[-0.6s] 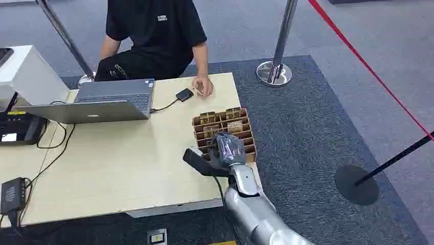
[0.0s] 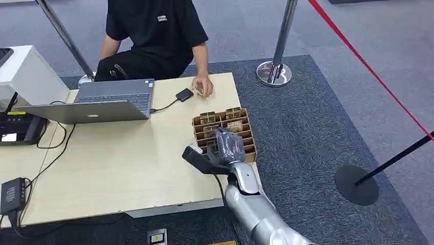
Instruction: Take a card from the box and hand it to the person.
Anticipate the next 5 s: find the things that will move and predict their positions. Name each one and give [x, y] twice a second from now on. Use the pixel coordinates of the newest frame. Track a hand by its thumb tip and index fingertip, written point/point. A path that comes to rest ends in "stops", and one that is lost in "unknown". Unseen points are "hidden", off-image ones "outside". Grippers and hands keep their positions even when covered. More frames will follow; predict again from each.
right robot hand: [210, 146]/[215, 132] [214, 146]/[219, 132] [219, 147]/[222, 131] [218, 147]/[222, 132] [211, 147]/[212, 135] [212, 147]/[213, 137] [216, 141]/[222, 125] [216, 141]/[221, 126] [214, 143]/[218, 128] [216, 146]/[219, 131] [216, 146]/[220, 132]

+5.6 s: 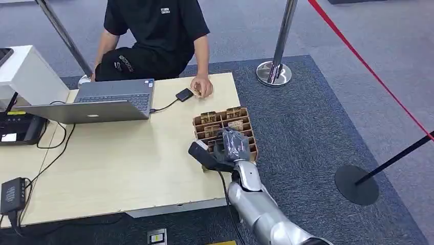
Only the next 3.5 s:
small gold card: [214, 144] [214, 144] [214, 144] [214, 144] [214, 144] [214, 145] [213, 145] [205, 142]
right robot hand: [216, 146]/[219, 133] [214, 146]/[216, 134] [213, 146]/[215, 135] [212, 147]/[213, 138] [211, 148]/[212, 140] [211, 148]/[212, 141] [209, 148]/[211, 141] [201, 144]/[204, 136]

